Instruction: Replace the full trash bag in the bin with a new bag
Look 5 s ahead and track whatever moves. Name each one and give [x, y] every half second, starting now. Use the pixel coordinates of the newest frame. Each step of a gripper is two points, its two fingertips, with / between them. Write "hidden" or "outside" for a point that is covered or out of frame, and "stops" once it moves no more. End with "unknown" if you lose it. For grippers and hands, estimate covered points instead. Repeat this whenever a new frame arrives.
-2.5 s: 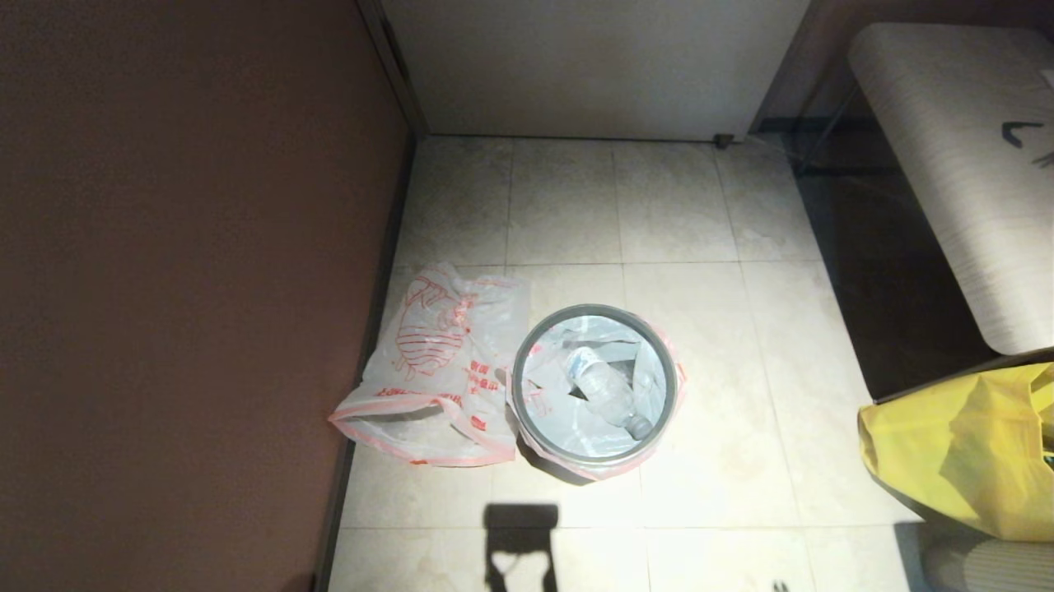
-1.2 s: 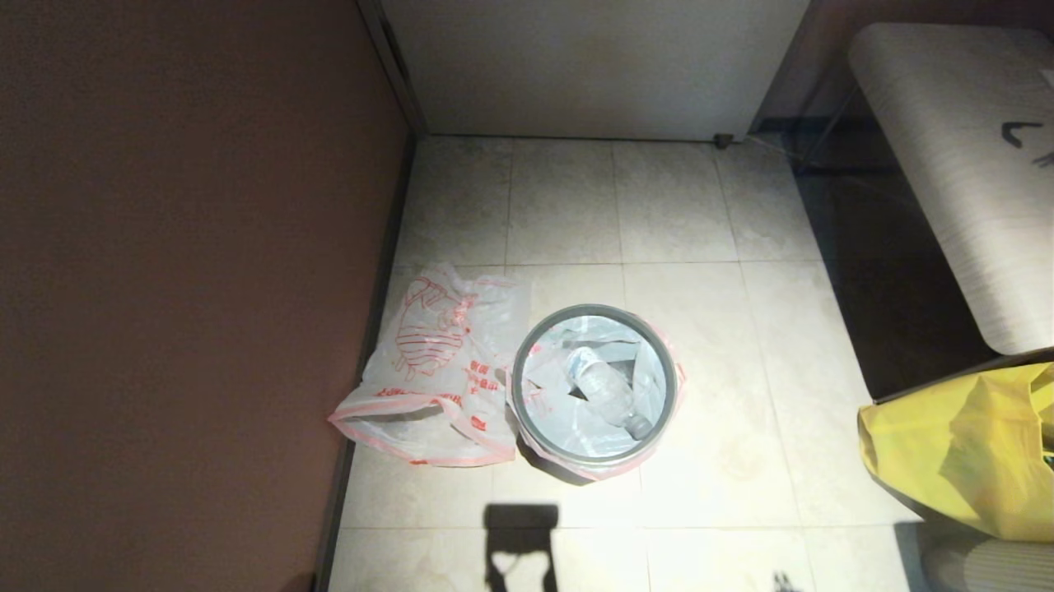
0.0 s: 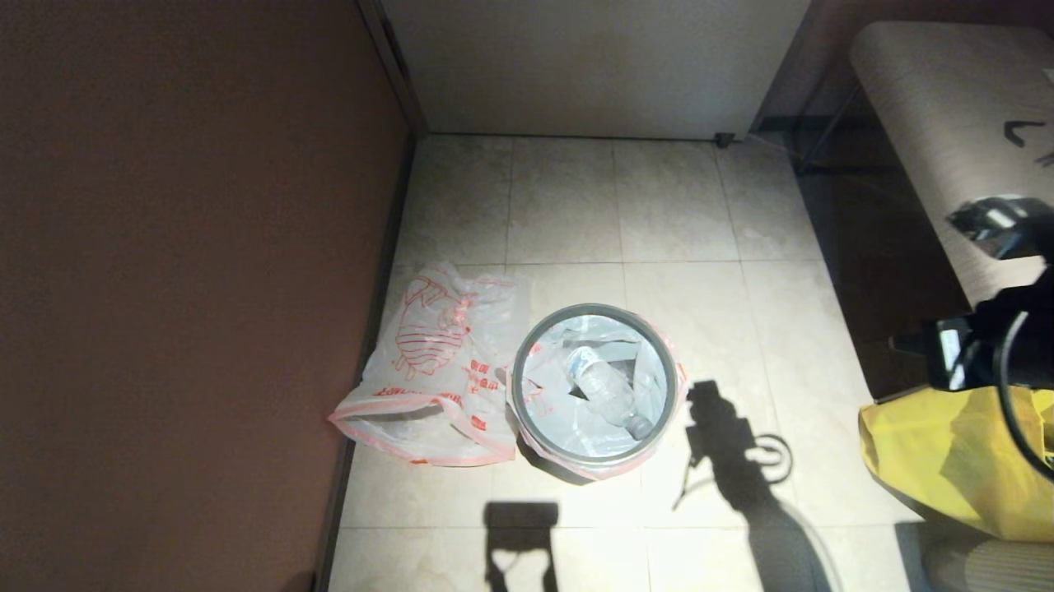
robot's right gripper: [900, 335]/[902, 335] [751, 385]/[753, 385] [697, 387]/[698, 386] [684, 377]/[685, 377] [660, 370]/[692, 362] [649, 371]/[700, 358] [674, 367]/[679, 366] [678, 366]/[680, 366] [687, 366]/[689, 366] [693, 380]/[695, 380] [674, 384]/[675, 384]

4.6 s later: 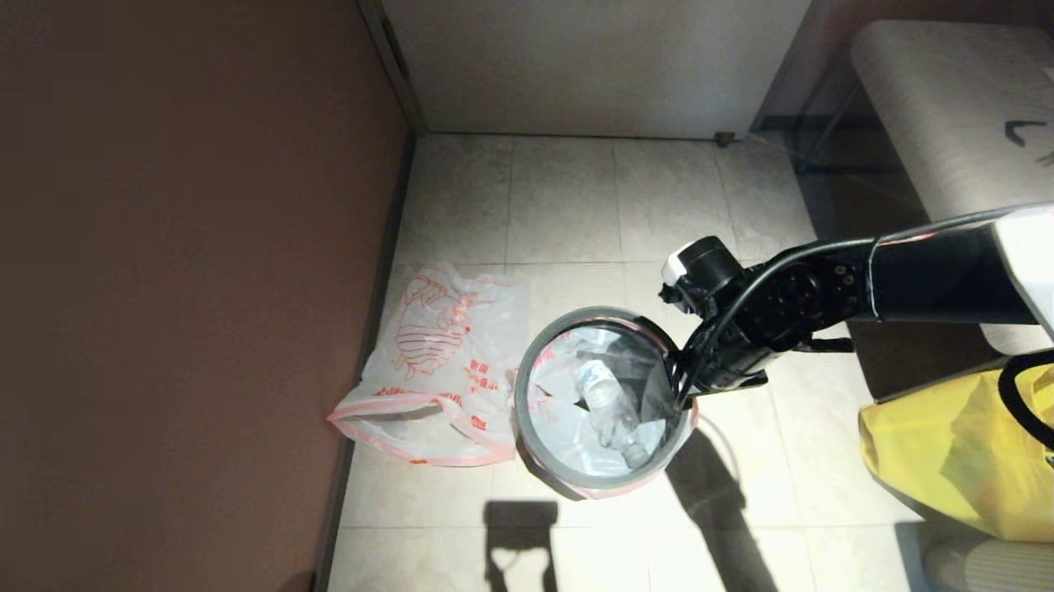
gray bin retaining ring: [603, 401] [606, 401] [608, 401] [608, 402] [607, 404] [605, 406] [599, 410] [591, 419] [590, 423] [629, 409] [702, 389]
robot's right gripper: [689, 383]/[690, 383] [676, 383]/[678, 383] [683, 383]/[701, 380] [668, 390]/[716, 385] [686, 389]/[688, 389] [686, 390]/[688, 390] [688, 391]/[689, 391] [673, 403]/[675, 403] [681, 406]/[683, 406] [702, 398]/[704, 398] [816, 381]/[818, 381]

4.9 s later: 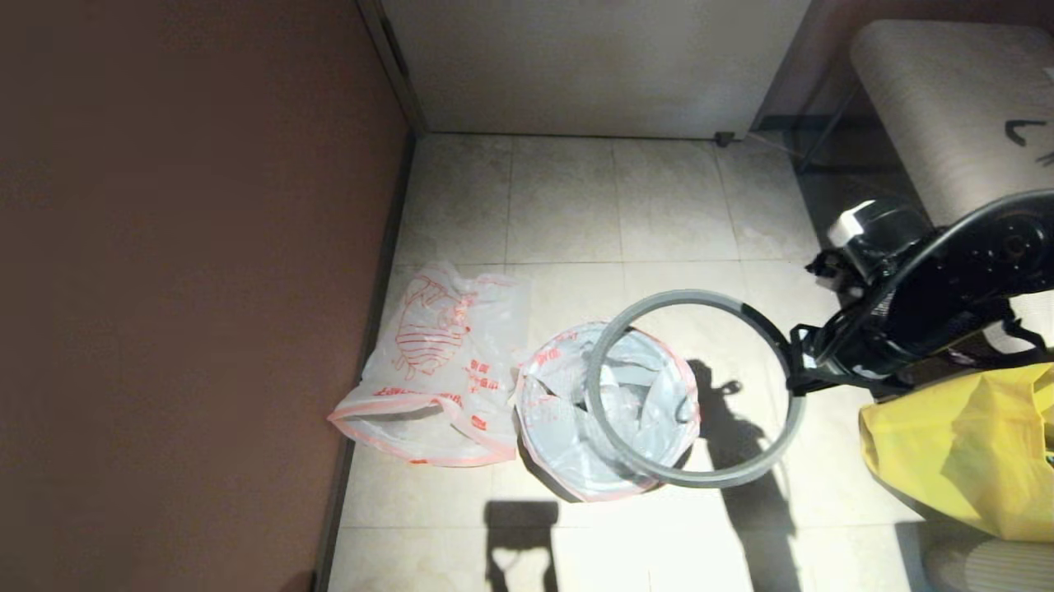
gray bin retaining ring: [695, 388] [745, 392] [795, 395] [814, 407] [772, 432] [744, 461] [736, 471] stops
robot's right gripper: [797, 381]/[799, 382] [892, 369]/[895, 370] [929, 396]/[931, 397] [912, 421]/[914, 422] [853, 434]/[855, 434] [813, 462]/[816, 462] [813, 478]/[855, 484] [837, 478]/[872, 486] [815, 439]/[816, 440] [756, 412]/[757, 412] [696, 397]/[729, 397]

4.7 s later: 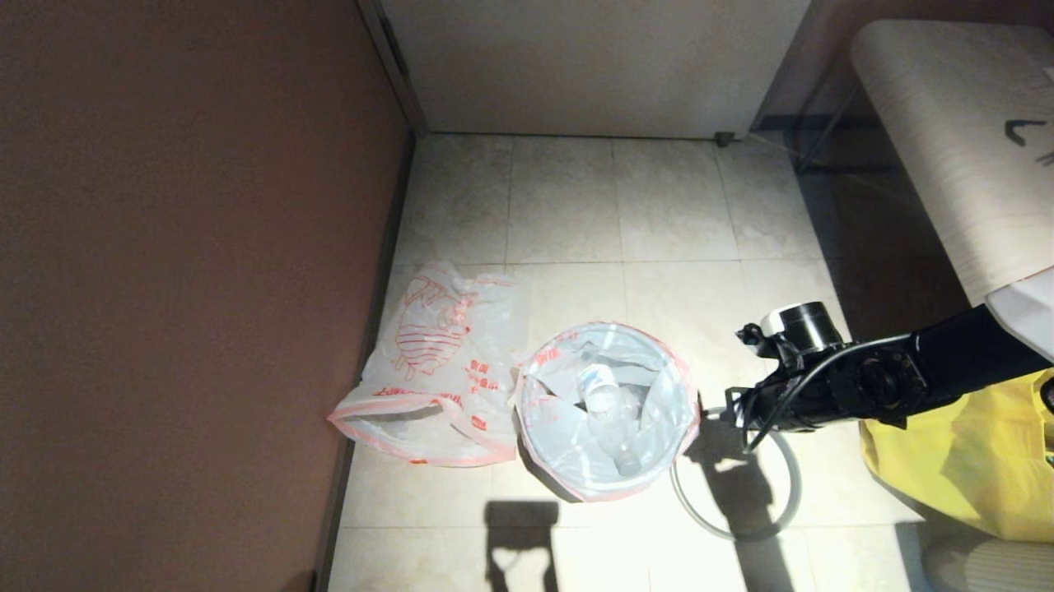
robot's right gripper: [727, 414]/[742, 415] [691, 394]/[735, 394] [693, 397]/[747, 397] [693, 393]/[753, 395] [704, 393]/[765, 397] [690, 406]/[745, 415] [717, 390]/[774, 402] [716, 406]/[775, 413] [712, 410]/[772, 415] [704, 411]/[763, 415] [708, 401]/[768, 403]

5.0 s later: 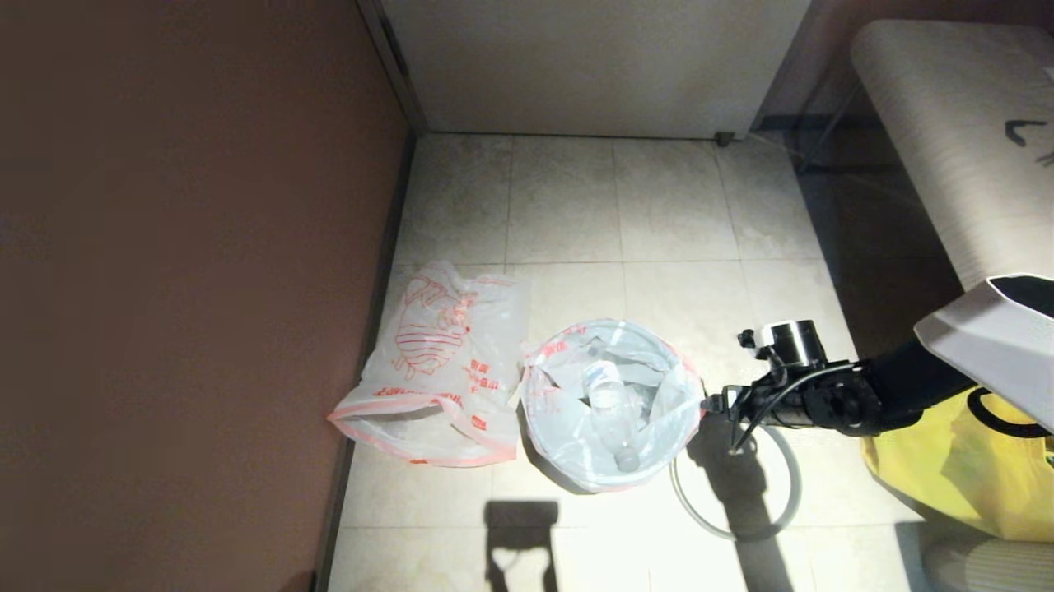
robot's right gripper: [708, 401]/[768, 403] [709, 388]/[773, 385] [687, 402]/[747, 401] [686, 412]/[744, 409] [713, 376]/[778, 380] [719, 374]/[786, 379] [696, 402]/[757, 405] [682, 401]/[739, 404] [675, 402]/[726, 409] [671, 404]/[721, 409] [669, 410]/[717, 417]

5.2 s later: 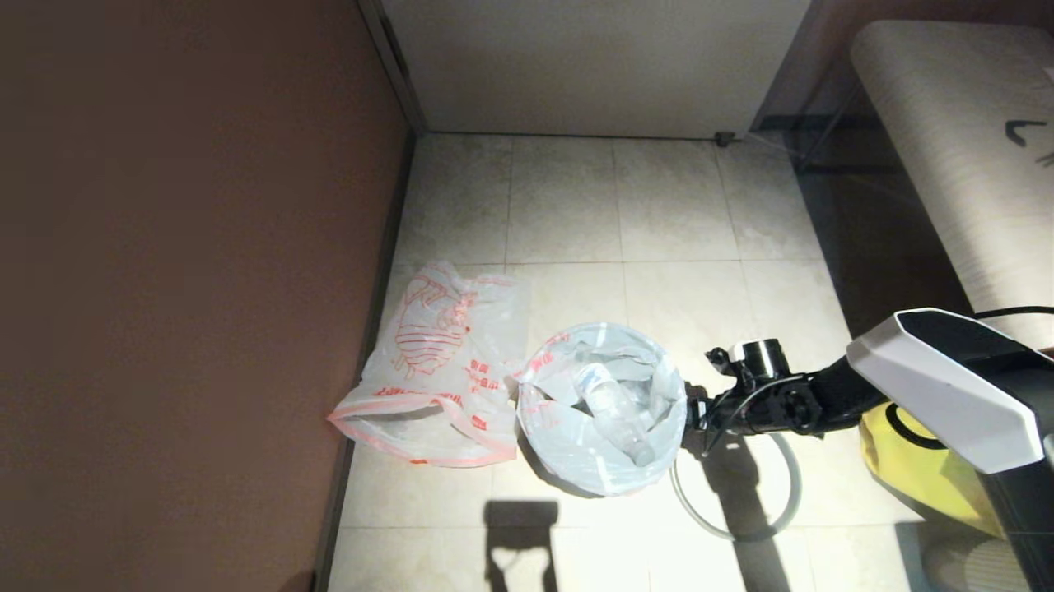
round trash bin: [601, 409] [602, 410] [613, 413] [618, 418] stops
filled white trash bag: [601, 409] [602, 410] [613, 413] [618, 417] stops
robot's right gripper: [669, 416]/[717, 420] [671, 430]/[721, 427] [710, 403]/[766, 399] [712, 393]/[770, 387] [701, 404]/[757, 400] [695, 408]/[749, 404] [696, 399]/[750, 397] [710, 399]/[734, 398] [724, 395]/[725, 395] [718, 371]/[719, 371] [696, 397]/[697, 397]

